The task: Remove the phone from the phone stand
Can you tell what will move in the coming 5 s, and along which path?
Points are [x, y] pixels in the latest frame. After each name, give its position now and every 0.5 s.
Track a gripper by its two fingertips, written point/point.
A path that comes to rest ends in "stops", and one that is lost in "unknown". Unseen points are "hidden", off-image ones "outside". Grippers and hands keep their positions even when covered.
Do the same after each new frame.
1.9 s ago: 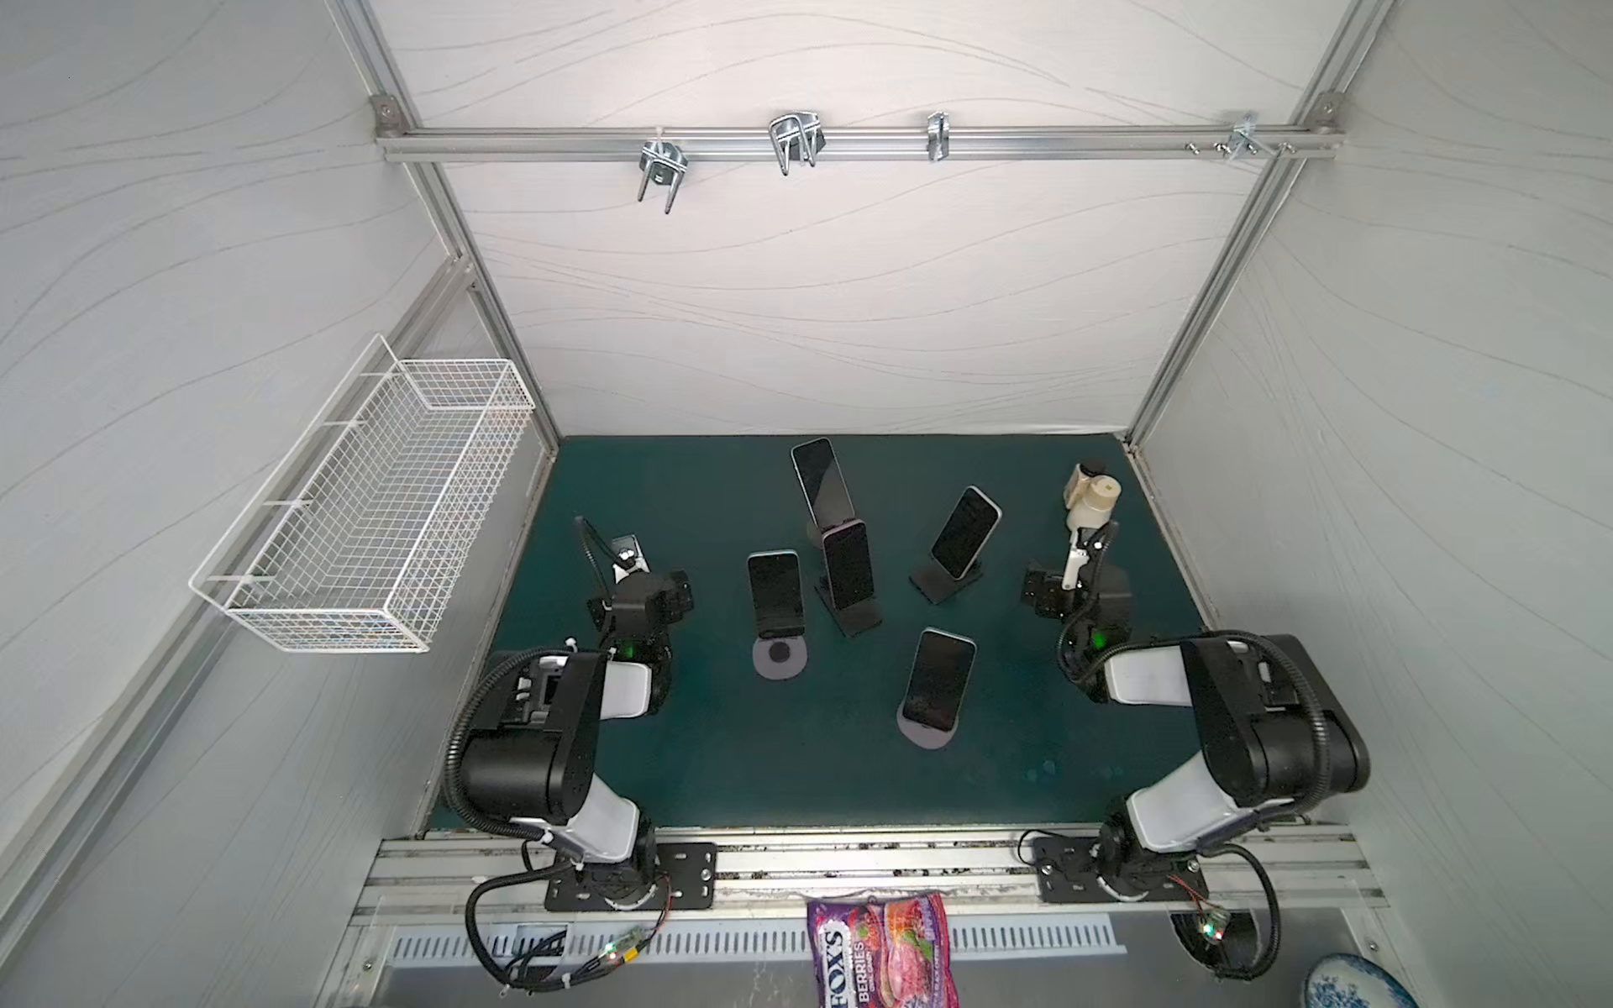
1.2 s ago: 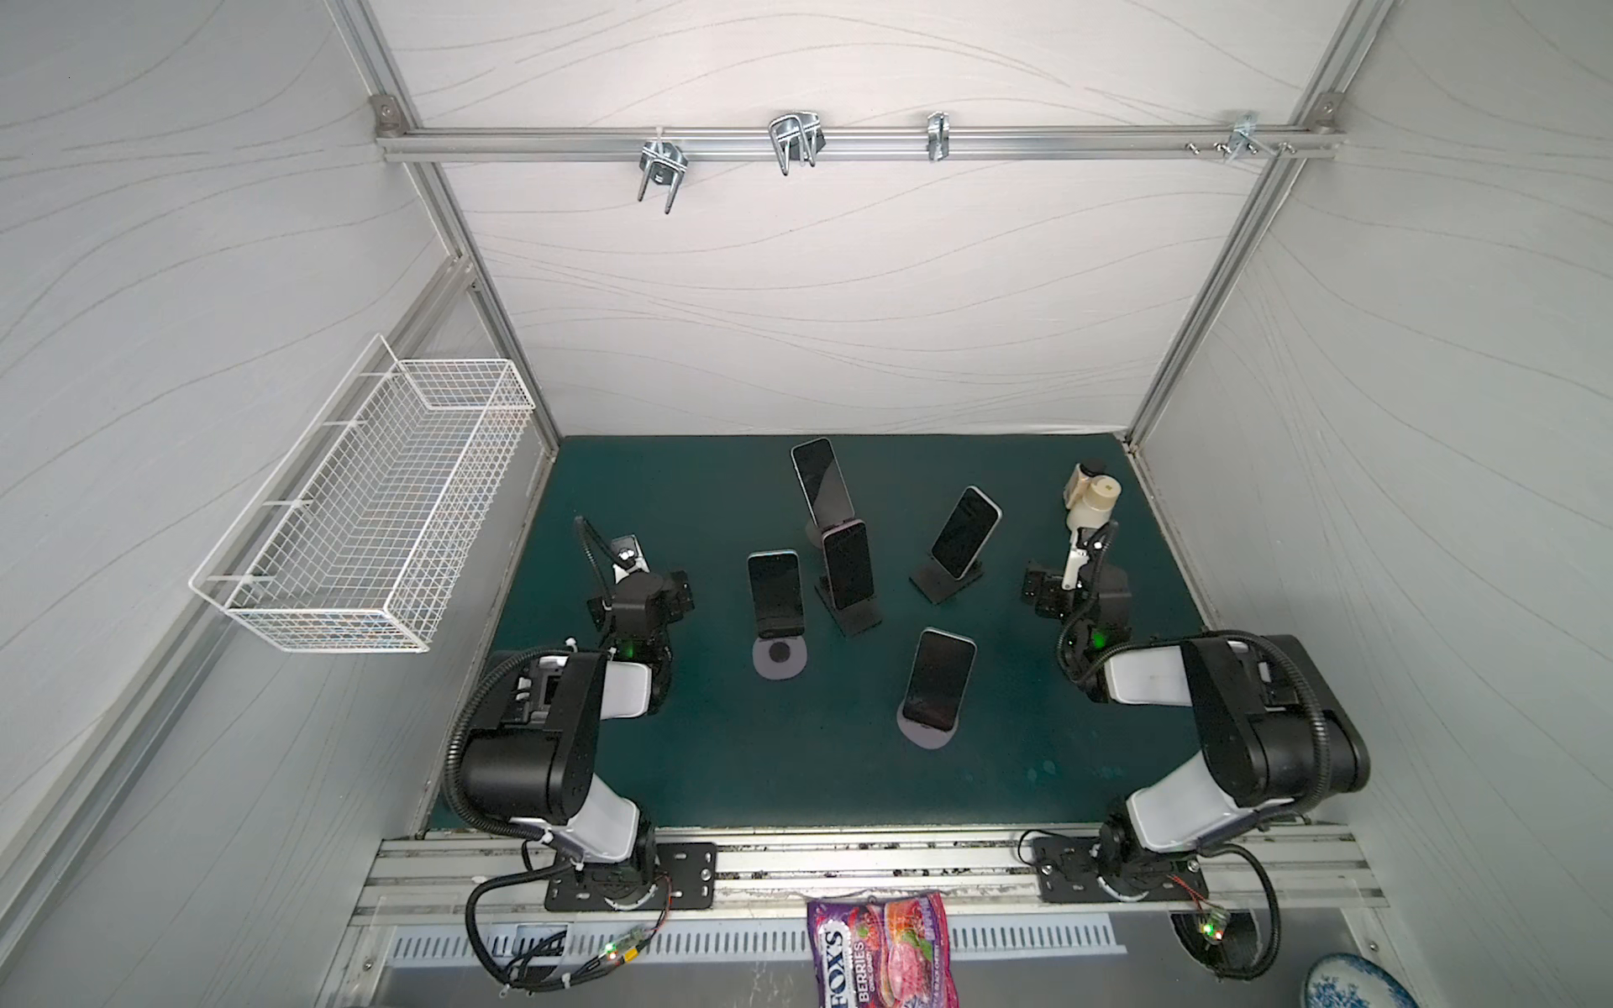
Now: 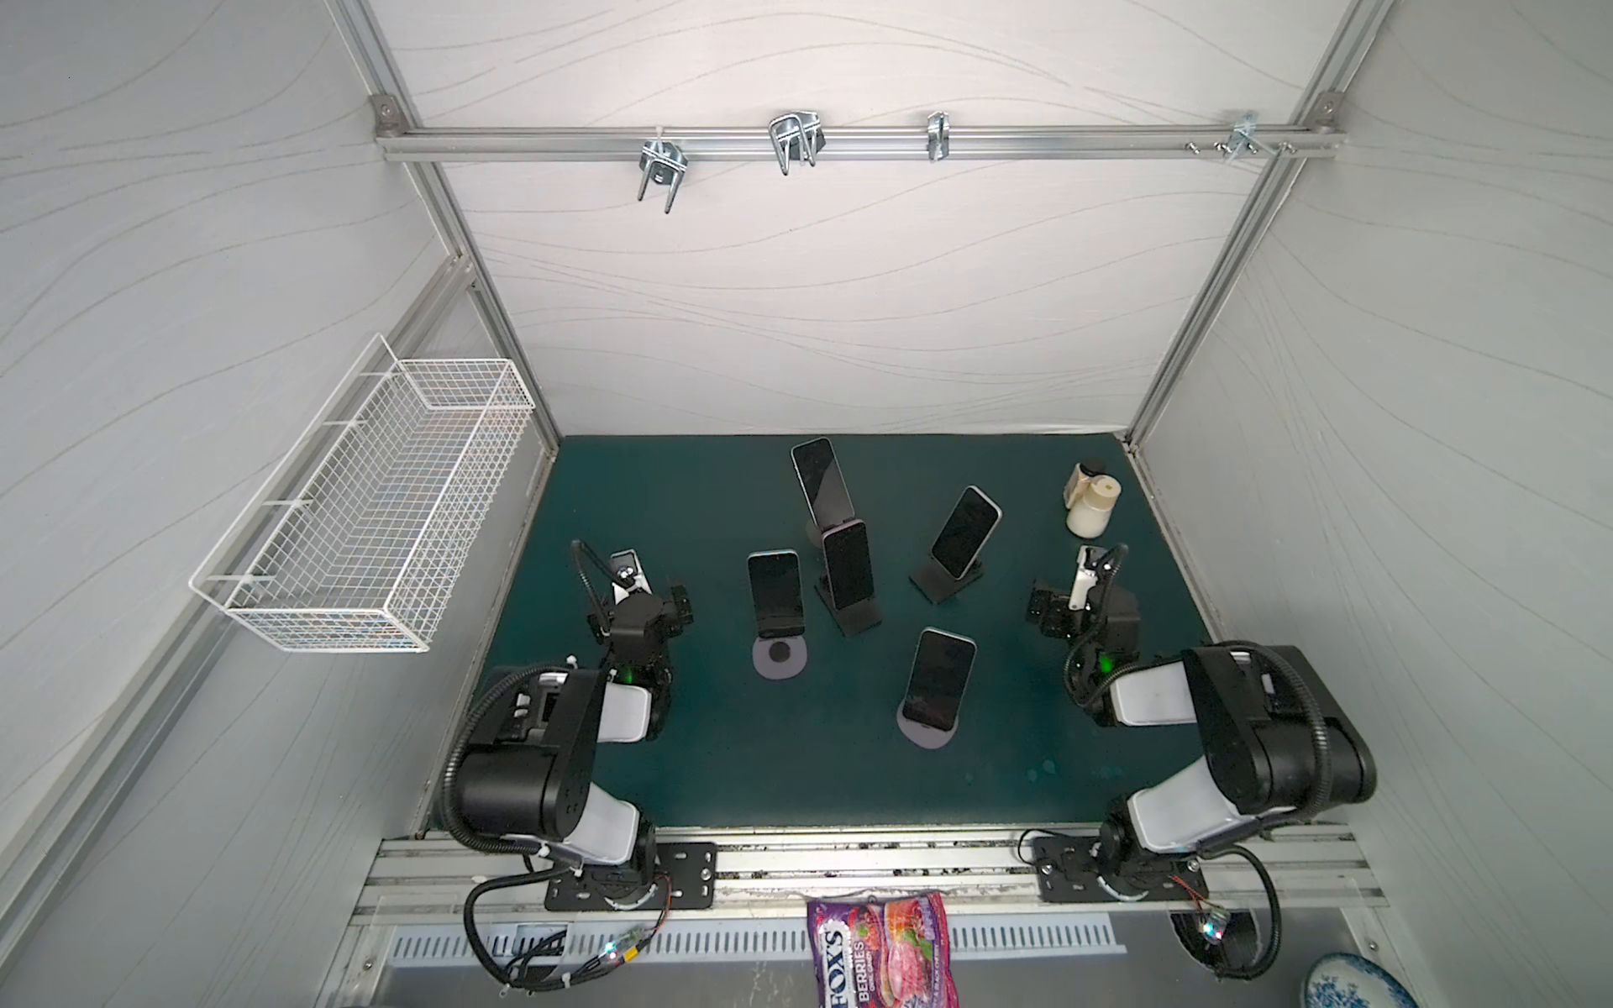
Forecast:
left gripper: [595, 590]/[676, 585] [575, 559]/[658, 549] [577, 544]/[676, 537] [646, 572]/[724, 576] [698, 595]/[761, 607] [708, 635]/[764, 655] [718, 668]/[774, 688] stops
right gripper: [1036, 587]/[1112, 592] [1061, 532]/[1137, 539] [1099, 469]/[1179, 474] [1002, 498]/[1065, 489] [907, 532]/[953, 509] [829, 600]/[862, 570] [822, 585]/[864, 567] stops

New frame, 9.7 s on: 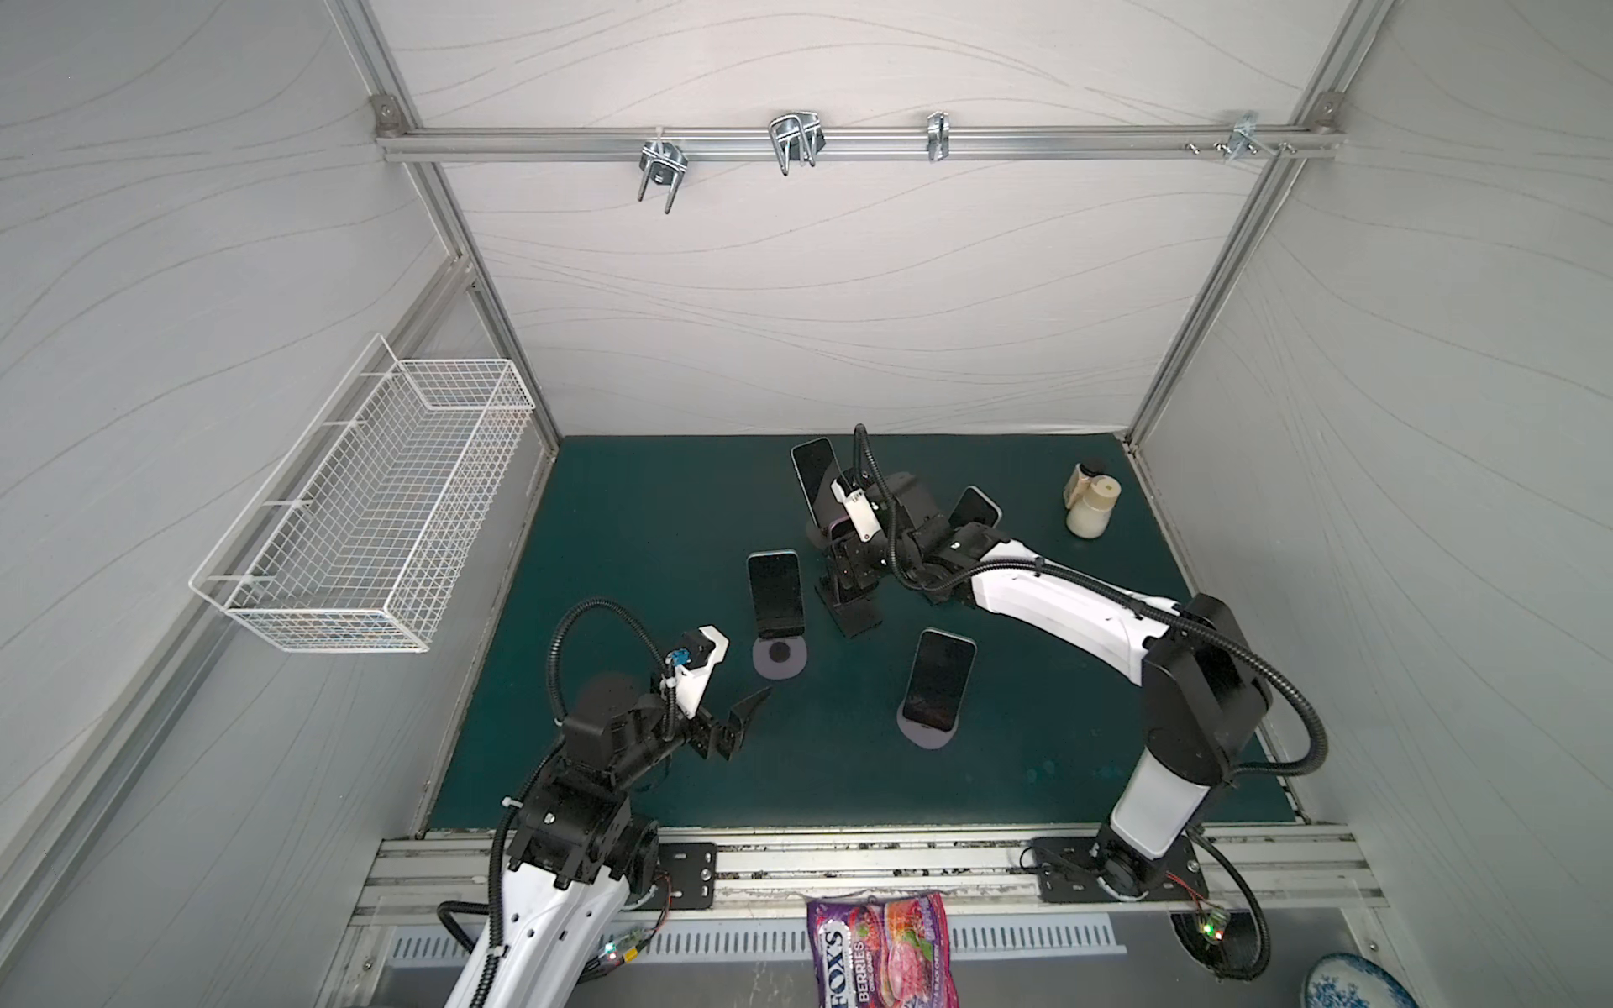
black smartphone with pinkish edge: [852, 554] [857, 554] [862, 553] [867, 552] [878, 552] [890, 554] [907, 554] [945, 550] [973, 554] [1003, 557] [1033, 572]
left gripper: [716, 673]/[769, 690] [715, 672]/[768, 690] [714, 671]/[767, 689] [713, 670]/[766, 688] [711, 664]/[764, 682] [713, 645]/[769, 660] [711, 615]/[769, 630] [730, 592]/[786, 607] [781, 580]/[829, 600] [829, 567]/[875, 587] [867, 557]/[912, 577]
right gripper: [832, 559]/[872, 549] [836, 559]/[878, 549] [840, 558]/[884, 548] [844, 557]/[890, 547] [855, 557]/[901, 547] [867, 557]/[912, 547] [882, 554]/[932, 547] [920, 546]/[972, 543] [945, 547]/[1001, 547] [975, 547]/[1031, 547] [1006, 559]/[1064, 562]

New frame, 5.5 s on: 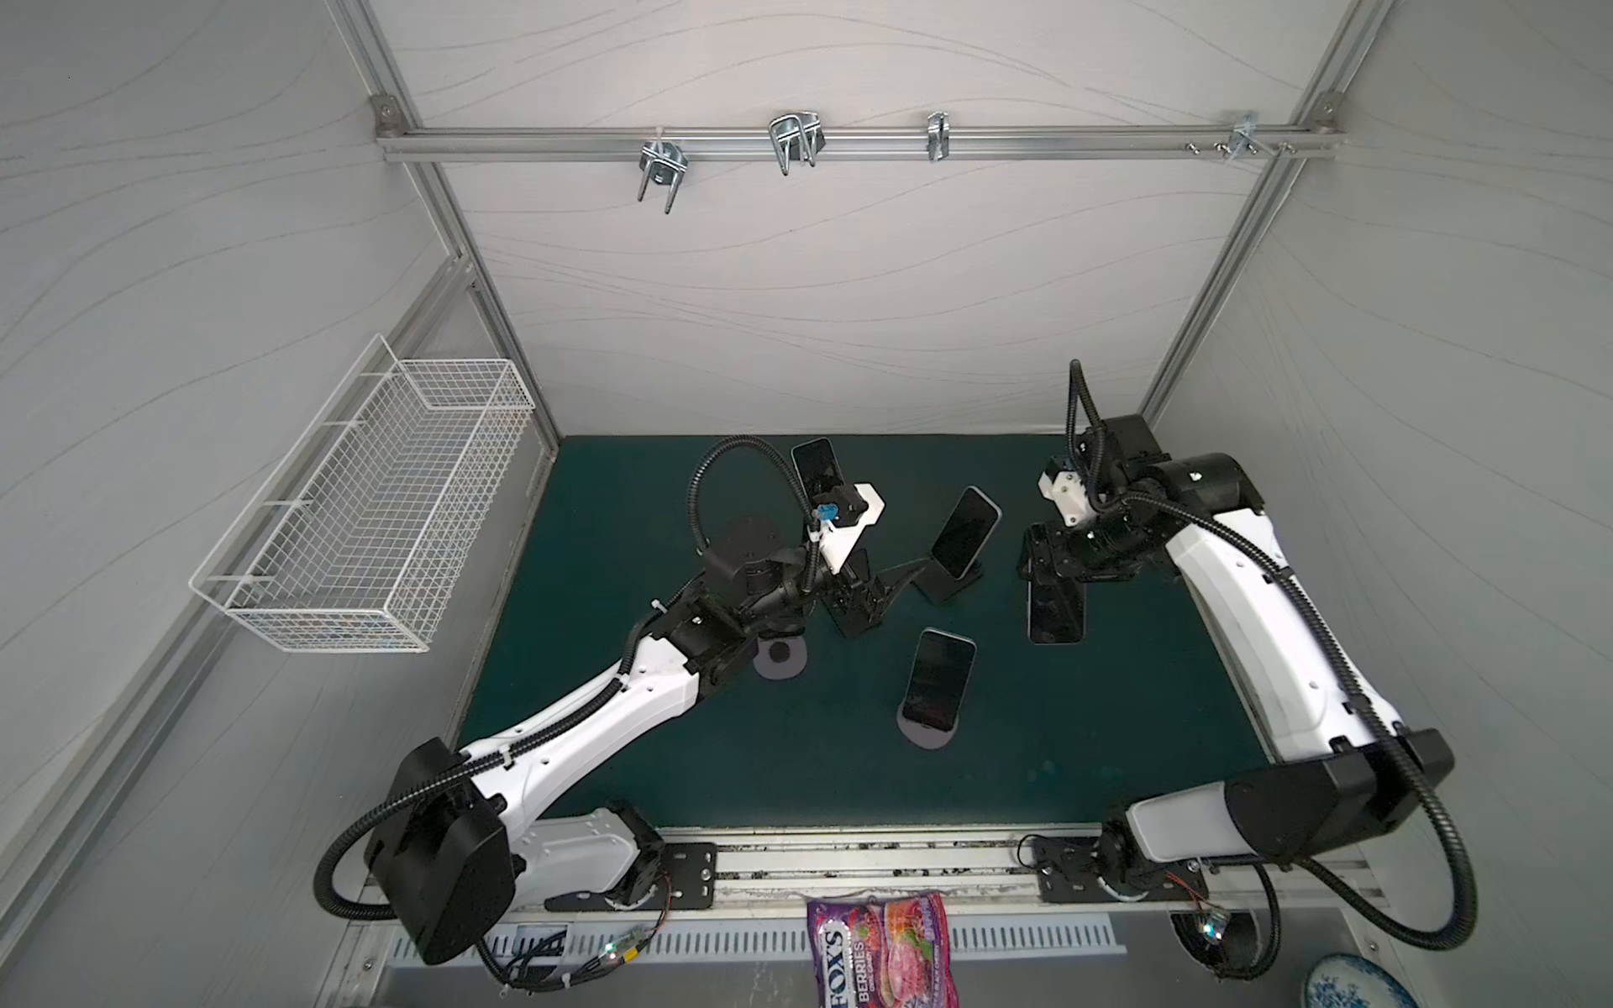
black smartphone with pinkish edge: [1056, 587] [1071, 605] [1077, 612] [1097, 609] [1089, 606] [1081, 613] stops
right gripper: [1026, 575]/[1084, 575] [1041, 590]/[1099, 590] [1049, 596]/[1104, 596] [1070, 592]/[1125, 592] [1062, 591]/[1116, 591] [1056, 598]/[1106, 598] [1056, 600]/[1106, 600] [1052, 600]/[1110, 600] [1046, 600]/[1117, 600] stops

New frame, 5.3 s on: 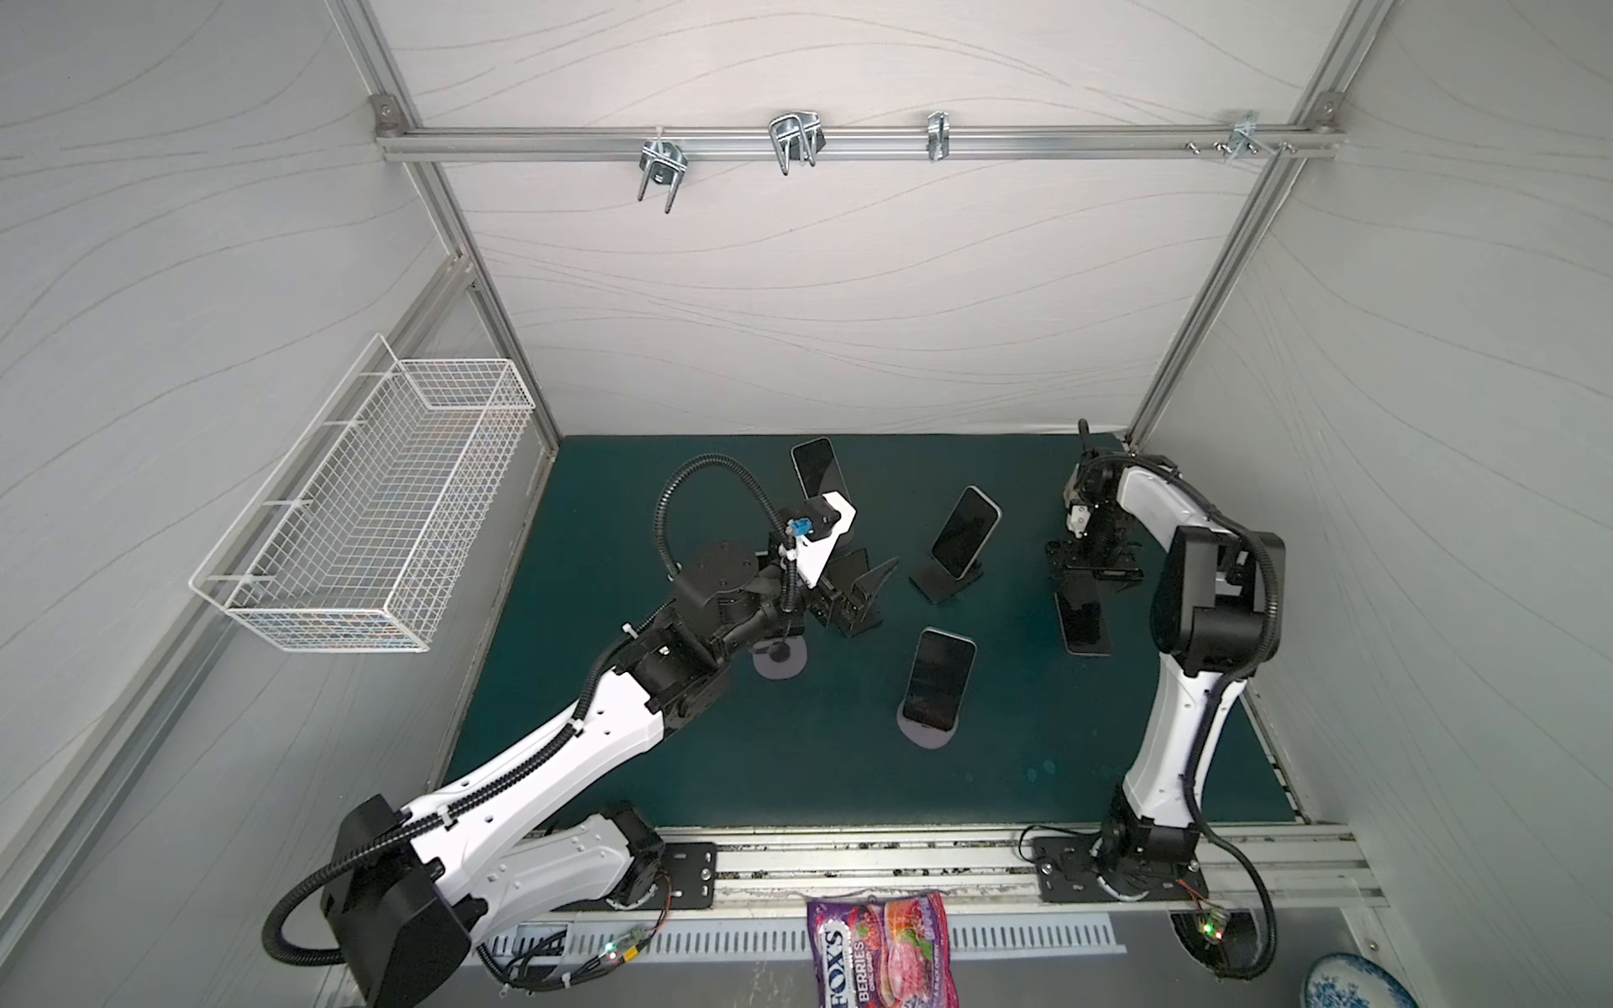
left gripper: [852, 539]/[900, 559] [835, 531]/[887, 549] [809, 515]/[868, 527] [772, 514]/[840, 518] [720, 524]/[794, 522] [696, 546]/[770, 542] [694, 574]/[763, 571] [699, 587]/[763, 584] [713, 594]/[772, 592] [738, 595]/[794, 593] [763, 582]/[817, 584]
right gripper: [1046, 582]/[1122, 582] [1052, 540]/[1130, 542] [1064, 495]/[1142, 498] [1032, 486]/[1096, 475] [951, 554]/[998, 528] [907, 593]/[946, 563] [893, 603]/[931, 573] [855, 608]/[891, 577] [832, 614]/[867, 584] stops

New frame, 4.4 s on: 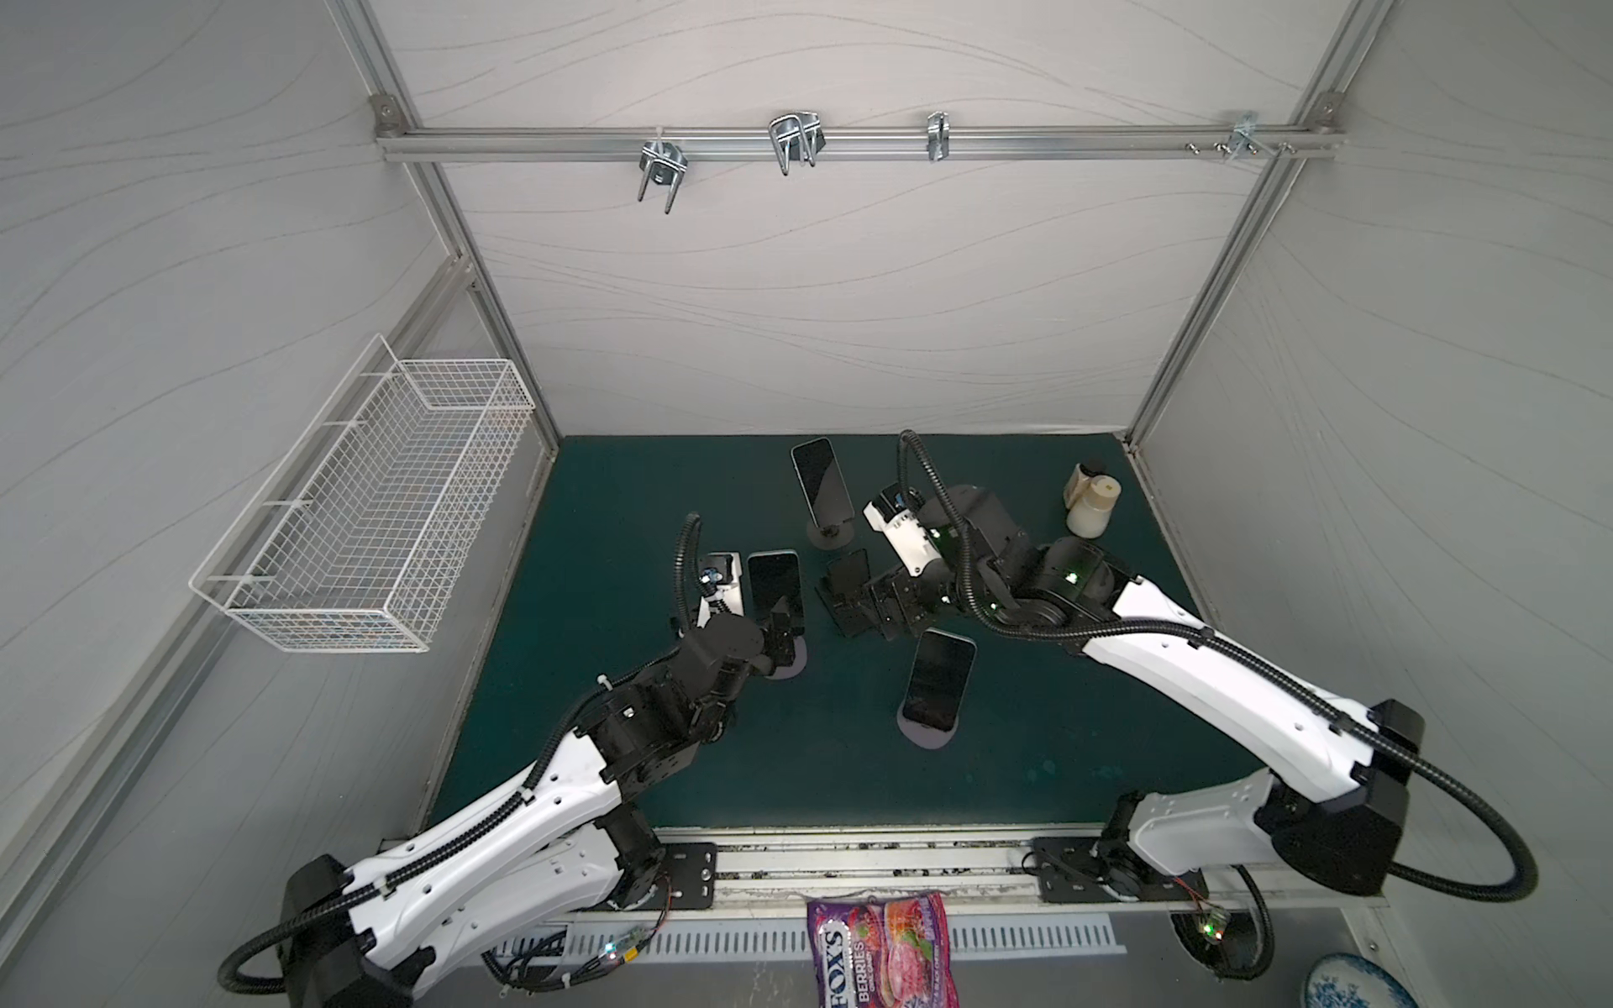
left gripper: [733, 597]/[789, 595] [758, 584]/[812, 586] [784, 572]/[836, 578] [806, 564]/[854, 573] [820, 559]/[865, 569] stops

